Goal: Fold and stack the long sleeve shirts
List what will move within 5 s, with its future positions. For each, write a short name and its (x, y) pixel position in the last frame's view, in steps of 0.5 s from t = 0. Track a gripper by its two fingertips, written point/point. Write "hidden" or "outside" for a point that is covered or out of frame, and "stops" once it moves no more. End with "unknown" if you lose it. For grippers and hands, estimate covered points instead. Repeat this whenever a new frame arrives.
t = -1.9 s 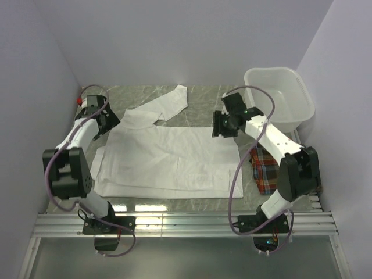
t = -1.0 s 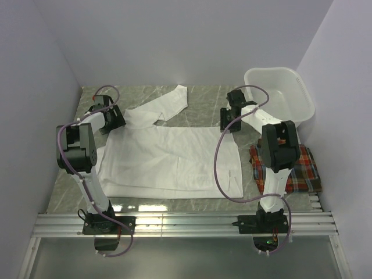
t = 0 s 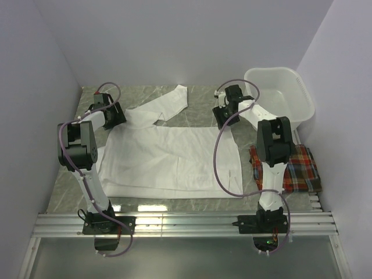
robot's left gripper: (115, 126)/(126, 122) (116, 125)/(126, 121) (122, 122)/(123, 122) (122, 122)/(122, 122) (118, 116)/(118, 116) (115, 125)/(115, 125) (115, 135)/(115, 135) (115, 141)/(115, 141) (111, 147)/(114, 144) (116, 148)/(130, 137) (125, 164)/(136, 152)
robot's right gripper: (219, 129)/(228, 125) (221, 132)/(225, 130) (223, 132)/(223, 132) (225, 130)/(225, 130) (229, 122)/(229, 122) (230, 130)/(230, 130) (232, 139)/(232, 139) (224, 141)/(228, 140) (225, 147)/(231, 147) (230, 144)/(238, 150) (230, 145)/(236, 153)

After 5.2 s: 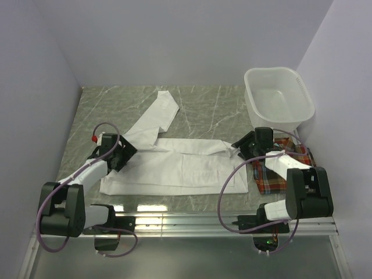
robot's left gripper: (125, 163)/(136, 151) (124, 163)/(135, 151) (121, 163)/(131, 150) (121, 163)/(131, 150) (121, 163)/(131, 151) (120, 164)/(130, 151) (119, 166)/(129, 152) (118, 166)/(129, 153) (114, 164)/(126, 150) (111, 119)/(127, 110) (130, 114)/(145, 110)
robot's right gripper: (233, 145)/(238, 153) (232, 143)/(237, 150) (240, 133)/(243, 140) (236, 136)/(241, 144) (228, 141)/(234, 149) (235, 140)/(237, 143) (236, 136)/(238, 138) (221, 146)/(225, 149) (228, 146)/(234, 151) (217, 139)/(231, 141) (216, 147)/(231, 148)

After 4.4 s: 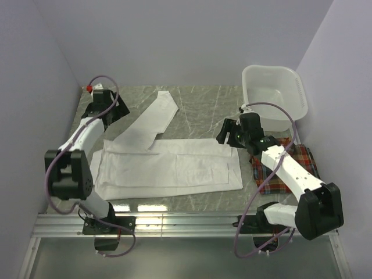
robot's left gripper: (109, 120)/(126, 111) (130, 114)/(145, 110) (139, 114)/(151, 112) (148, 117)/(149, 117) (143, 113)/(143, 113) (141, 155)/(141, 155) (123, 169)/(140, 159) (115, 147)/(129, 137) (127, 132)/(128, 132) (158, 126)/(158, 126) (169, 153)/(169, 153)
robot's right gripper: (217, 138)/(231, 141) (216, 146)/(231, 147) (215, 149)/(229, 149) (214, 150)/(228, 151) (214, 150)/(227, 151) (208, 152)/(220, 151) (198, 157)/(211, 153) (197, 158)/(209, 153) (196, 157)/(209, 153) (194, 148)/(206, 143) (185, 145)/(194, 135)

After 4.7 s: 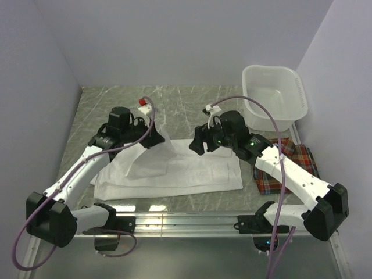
robot's left gripper: (165, 139)/(165, 139) (173, 163)/(173, 163) (171, 162)/(171, 162) (171, 164)/(171, 164) (171, 167)/(171, 167) (170, 156)/(170, 161) (130, 128)/(147, 132) (110, 143)/(120, 137) (107, 149)/(110, 146) (105, 149)/(108, 146) (123, 134)/(126, 131)
robot's right gripper: (189, 147)/(201, 140) (183, 148)/(190, 136) (180, 161)/(182, 150) (178, 164)/(179, 153) (175, 163)/(174, 152) (176, 164)/(176, 164) (179, 166)/(179, 166) (182, 183)/(182, 183) (182, 197)/(182, 197) (178, 199)/(178, 199) (176, 201)/(176, 201)

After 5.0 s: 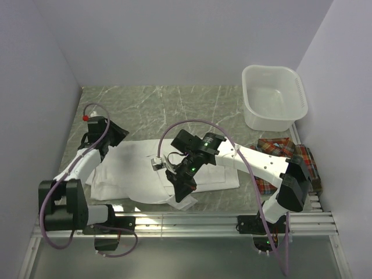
white long sleeve shirt: (161, 169) (161, 169) (161, 169) (161, 169) (161, 165) (162, 162) (162, 159) (163, 157) stops
robot's left gripper: (125, 135)/(128, 132) (138, 141)/(138, 140) (139, 132)/(139, 131) (132, 129)/(139, 122) (142, 143)/(144, 141) (146, 132)/(149, 129) (125, 119)/(133, 108) (107, 141)/(117, 131) (111, 137)/(120, 127) (113, 140)/(121, 132) (111, 140)/(120, 131)
robot's right gripper: (176, 201)/(176, 201) (176, 201)/(176, 201) (176, 202)/(176, 202) (173, 200)/(173, 200) (174, 201)/(174, 201) (175, 203)/(175, 203) (161, 189)/(161, 189) (177, 148)/(177, 148) (195, 150)/(195, 150) (202, 147)/(202, 147) (208, 148)/(208, 148)

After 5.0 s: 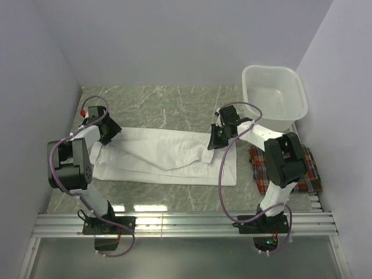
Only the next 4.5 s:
robot's left gripper: (111, 140)/(120, 131) (106, 129)/(117, 119) (109, 134)/(117, 125) (105, 138)/(107, 135) (97, 138)/(98, 138) (92, 129)/(95, 124) (112, 127)/(112, 127) (110, 123)/(110, 123) (117, 122)/(123, 116) (135, 150)/(135, 149)
robot's right gripper: (209, 148)/(209, 148) (212, 131)/(221, 132) (206, 138)/(212, 140) (214, 134)/(218, 138) (220, 139)/(225, 143) (221, 135)/(226, 139) (210, 130)/(214, 133) (216, 135)/(221, 139) (189, 136)/(195, 136) (145, 153)/(148, 153)

